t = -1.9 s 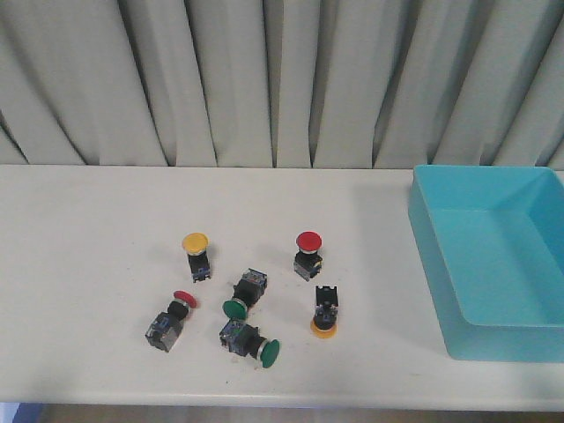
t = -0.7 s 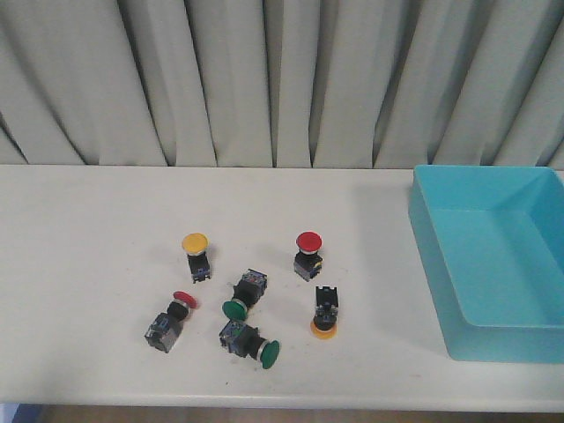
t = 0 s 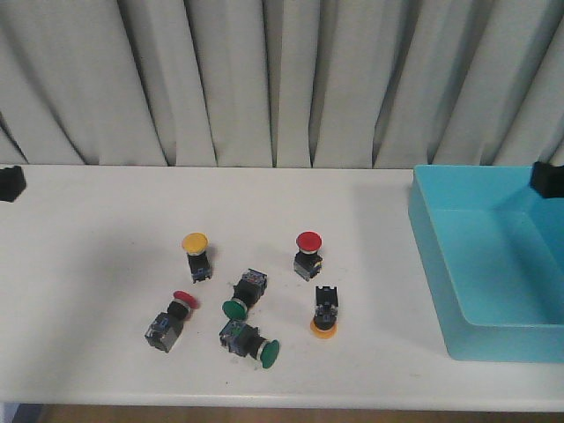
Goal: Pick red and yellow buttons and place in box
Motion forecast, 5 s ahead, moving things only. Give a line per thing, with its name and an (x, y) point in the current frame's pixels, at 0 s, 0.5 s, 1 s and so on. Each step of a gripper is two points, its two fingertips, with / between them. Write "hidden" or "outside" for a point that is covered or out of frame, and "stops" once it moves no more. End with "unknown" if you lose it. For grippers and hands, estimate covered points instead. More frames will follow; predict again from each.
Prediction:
red mushroom push button: (308, 256) (308, 256) (308, 256) (308, 256) (308, 256) (308, 256) (308, 256) (312, 245) (332, 176) (332, 136) (357, 152)
robot's left gripper: outside (0, 84)/(23, 86) (3, 118)/(66, 114) (205, 77)/(247, 93) (294, 177)/(328, 188) (297, 217)/(328, 229) (301, 241)/(330, 254) (306, 243)/(325, 251) (322, 166)/(345, 172) (315, 114)/(342, 117) (346, 127)/(373, 125)
robot's right gripper: outside (495, 182)/(537, 173) (486, 189)/(545, 177) (491, 208)/(544, 198) (490, 215)/(542, 206) (488, 215)/(540, 208) (488, 216)/(540, 208) (488, 218)/(540, 210) (436, 208)/(481, 185) (372, 184)/(410, 149) (368, 189)/(405, 155)

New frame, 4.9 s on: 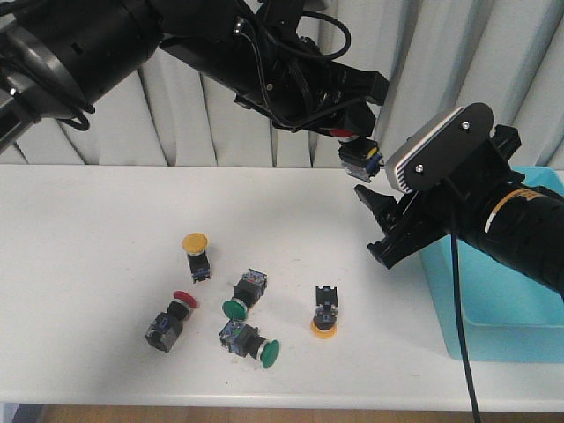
red mushroom push button: (356, 152) (364, 157) (370, 160) (409, 130) (464, 116) (464, 189) (463, 249) (459, 258) stops
robot's left gripper: (341, 127)/(368, 126) (360, 136)/(388, 133) (361, 132)/(388, 131) (349, 117)/(391, 124) outside (21, 32)/(71, 64) (42, 99)/(85, 123) (59, 91)/(102, 112) (140, 114)/(172, 123) (165, 192)/(188, 194) (160, 210)/(195, 216)
robot's right gripper: (368, 189)/(405, 155) (364, 181)/(398, 152) (367, 173)/(385, 157) (380, 163)/(399, 150) (484, 127)/(506, 124) (465, 238)/(483, 237) (455, 268)/(472, 268) (454, 246)/(492, 243) (491, 147)/(539, 145) (421, 170)/(466, 156) (410, 179)/(454, 163)

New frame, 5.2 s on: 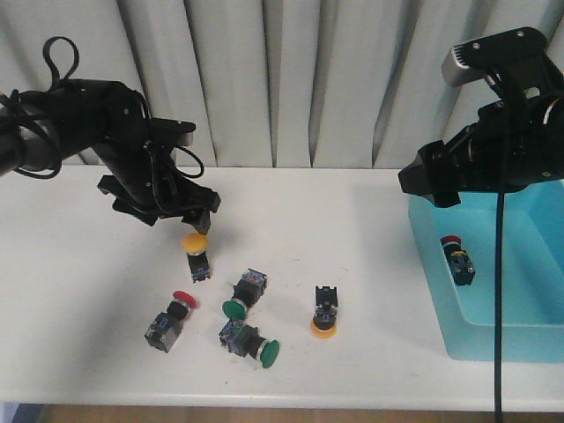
yellow mushroom push button: (197, 256) (197, 256) (197, 256) (232, 226) (267, 195) (311, 179) (342, 201) (341, 208) (353, 203) (383, 190) (511, 123)
robot's left gripper: (162, 222)/(201, 228) (178, 242)/(213, 248) (187, 248)/(221, 255) (188, 251)/(206, 256) (211, 176)/(232, 177) (303, 169)/(325, 167) (335, 193)/(360, 189) (330, 199)/(356, 195) (318, 199)/(351, 198) (304, 170)/(341, 173) (154, 71)/(188, 88)
robot's right gripper: (410, 179)/(454, 163) (411, 182)/(454, 166) (411, 183)/(454, 166) (411, 183)/(454, 166) (390, 221)/(428, 197) (325, 256)/(354, 214) (326, 240)/(359, 201) (335, 225)/(356, 203) (335, 228)/(355, 205) (378, 210)/(400, 192) (493, 148)/(521, 143)

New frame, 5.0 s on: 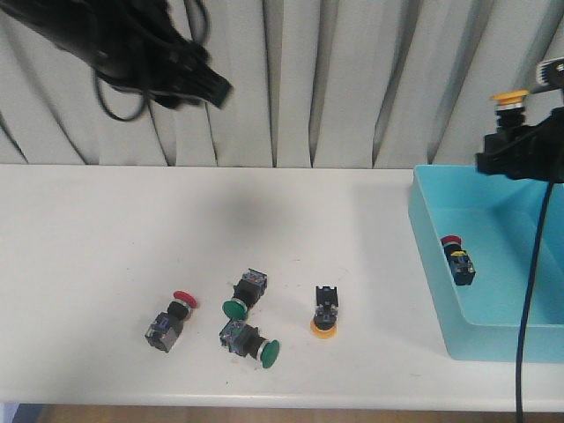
yellow mushroom push button: (511, 122) (527, 217) (513, 251) (510, 262) stops
robot's left gripper: (158, 73)/(192, 90) (87, 30)/(114, 42) (87, 30)/(114, 42) (86, 32)/(113, 43) (86, 31)/(113, 43) outside/(126, 7) (121, 1)/(121, 1) (100, 38)/(100, 38) outside outside outside
robot's right gripper: (492, 148)/(520, 142) (514, 234)/(538, 235) (495, 264)/(517, 266) (488, 267)/(518, 270) (512, 115)/(540, 118) outside outside stops

